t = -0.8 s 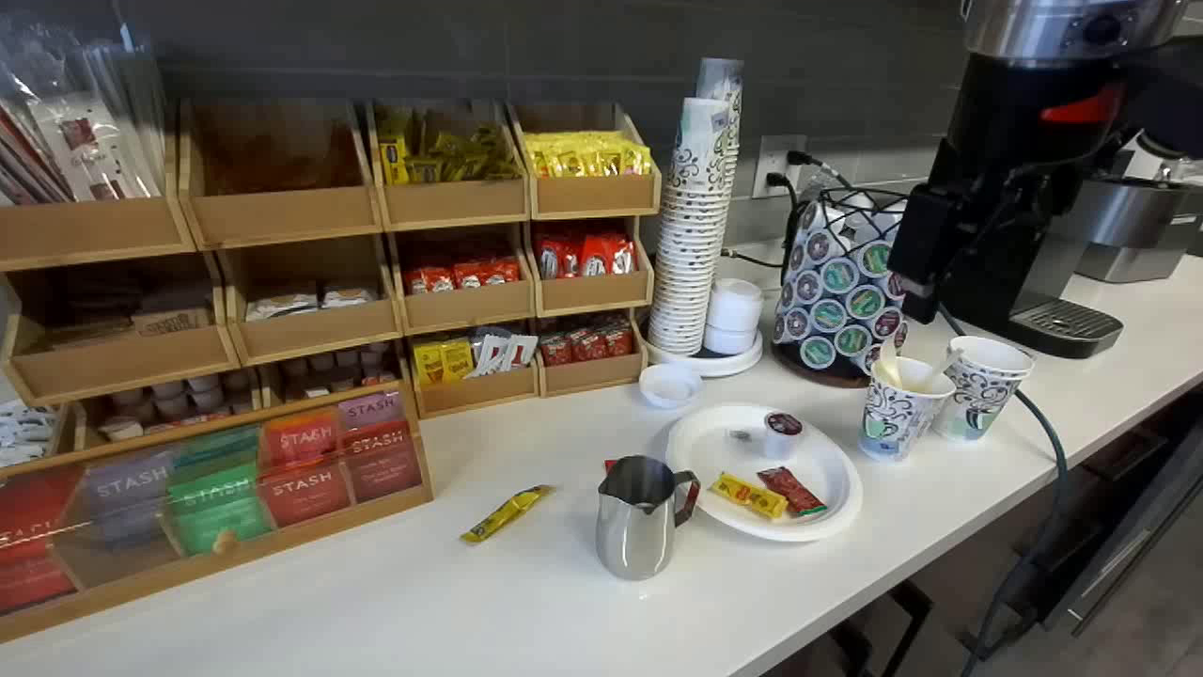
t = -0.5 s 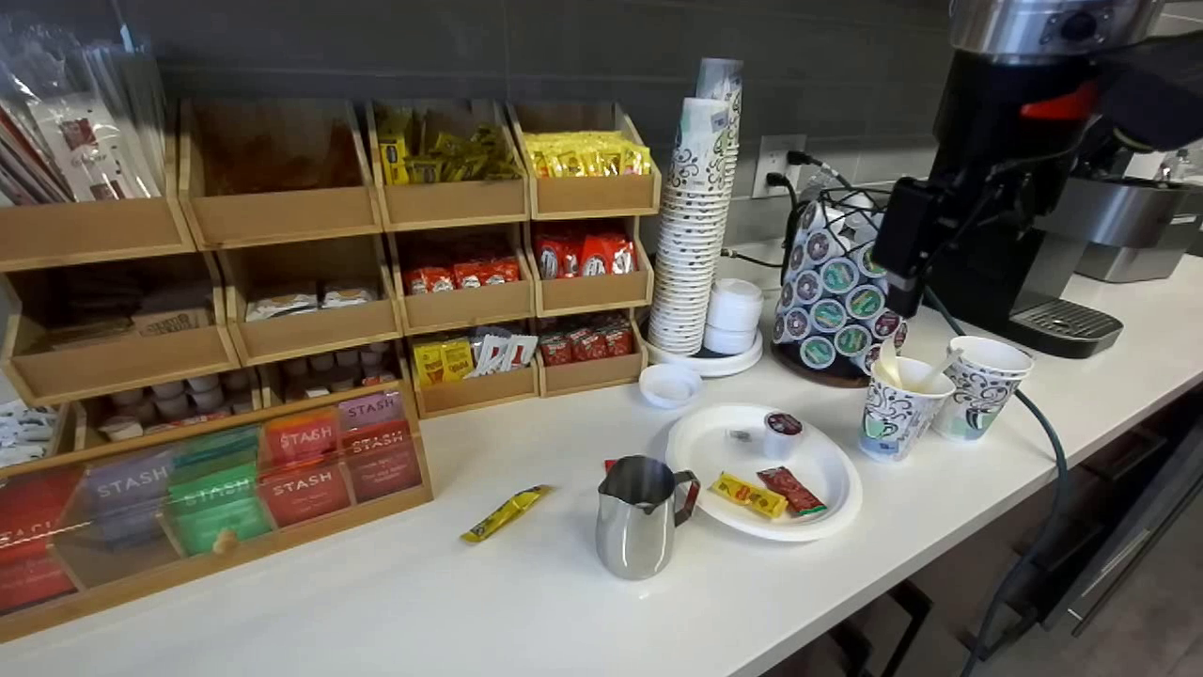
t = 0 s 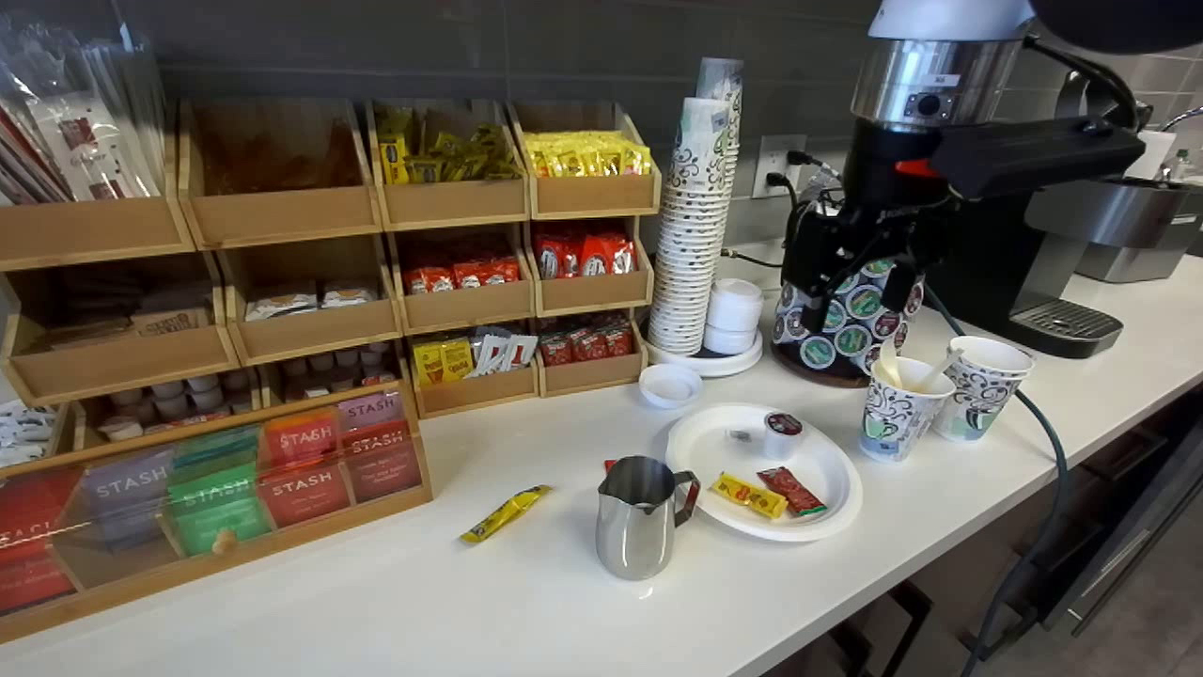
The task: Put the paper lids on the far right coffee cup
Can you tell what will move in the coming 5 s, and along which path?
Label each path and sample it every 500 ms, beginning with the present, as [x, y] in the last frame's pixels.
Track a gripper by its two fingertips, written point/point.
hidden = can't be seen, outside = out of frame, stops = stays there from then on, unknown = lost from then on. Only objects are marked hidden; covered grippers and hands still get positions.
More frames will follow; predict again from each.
white cup lids: [669, 385] [669, 385] [669, 385] [669, 385] [669, 385] [669, 385] [667, 385] [657, 360] [692, 316] [801, 285] [896, 277]
gripper: [887, 306]/[814, 327] [885, 293]/[811, 313] [783, 374]/[714, 377] [753, 393]/[689, 393] [742, 388]/[679, 383] [728, 388]/[678, 382] [700, 390]/[685, 387] [691, 365]/[688, 364] [687, 324]/[684, 322] [824, 291]/[821, 289] [936, 296]/[932, 294]

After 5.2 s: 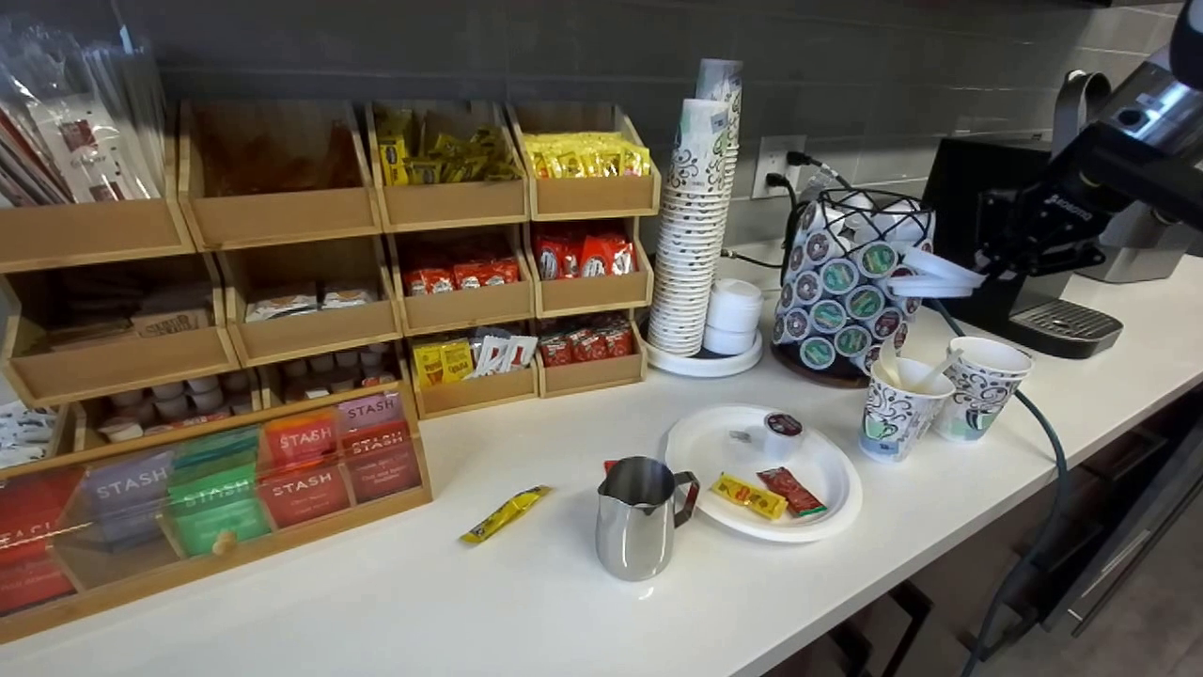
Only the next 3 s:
white cup lids: [932, 276] [950, 261] [989, 314] [997, 320] [998, 337] [994, 350] [994, 350]
gripper: [973, 287]/[969, 285] [983, 274]/[980, 271] [1028, 319]/[1023, 318] [1042, 321]/[1038, 320] [1034, 336]/[1029, 335] [1050, 351]/[1012, 341] [1122, 267]/[1054, 237]

